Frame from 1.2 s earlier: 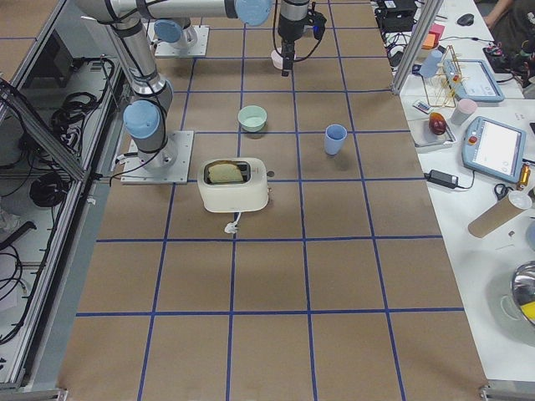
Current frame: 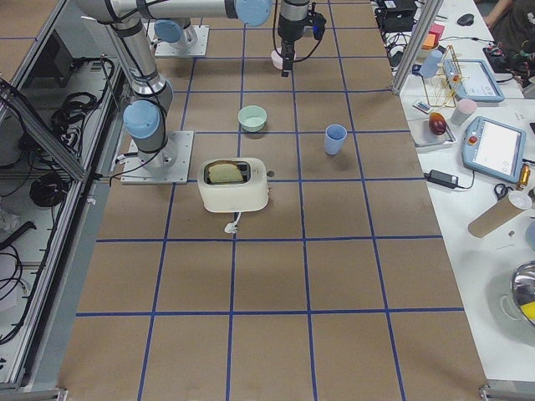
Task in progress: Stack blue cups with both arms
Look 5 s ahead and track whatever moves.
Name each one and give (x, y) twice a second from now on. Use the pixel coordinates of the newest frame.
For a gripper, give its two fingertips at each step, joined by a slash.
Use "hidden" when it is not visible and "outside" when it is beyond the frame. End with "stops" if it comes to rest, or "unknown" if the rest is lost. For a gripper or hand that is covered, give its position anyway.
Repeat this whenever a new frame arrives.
blue cup: hidden hidden hidden hidden hidden hidden (303, 28) (307, 41) (308, 55) (304, 72) (301, 83)
robot's left gripper: outside outside outside outside (305, 8)/(306, 18) (301, 18)/(301, 24) (304, 16)/(304, 17) (312, 24)/(312, 24) (306, 57)/(306, 58) (298, 75)/(298, 75) (302, 63)/(301, 69)
robot's right gripper: (284, 58)/(285, 76) (284, 59)/(285, 76) (284, 59)/(285, 76) (286, 59)/(286, 77) (308, 79)/(310, 95) (330, 105)/(332, 122) (332, 124)/(335, 140) (331, 133)/(334, 150) (331, 137)/(333, 153) (331, 144)/(331, 148) (332, 139)/(332, 140)

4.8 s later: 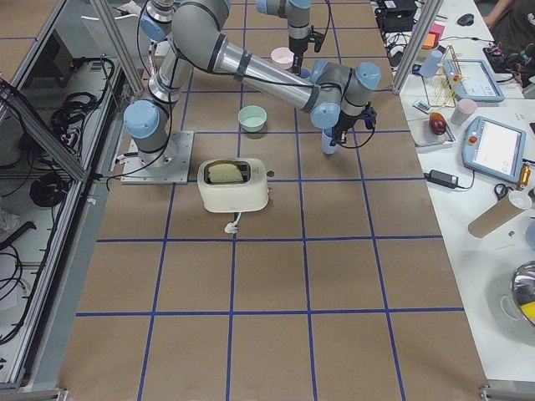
blue cup: (331, 140) (329, 125) (320, 93) (314, 78) (307, 71) (301, 63) (300, 66) (301, 69) stops
robot's left gripper: (299, 73)/(298, 76) (300, 41)/(298, 52) (276, 3)/(274, 13) outside/(275, 1) outside stops
robot's right gripper: (332, 144)/(332, 145) (330, 130)/(330, 131) (322, 99)/(322, 100) (310, 68)/(309, 69) (302, 58)/(301, 59) (298, 62)/(298, 63) (299, 65)/(298, 66) (301, 66)/(301, 68) (311, 53)/(308, 67) (307, 50)/(306, 67) (292, 53)/(292, 70)

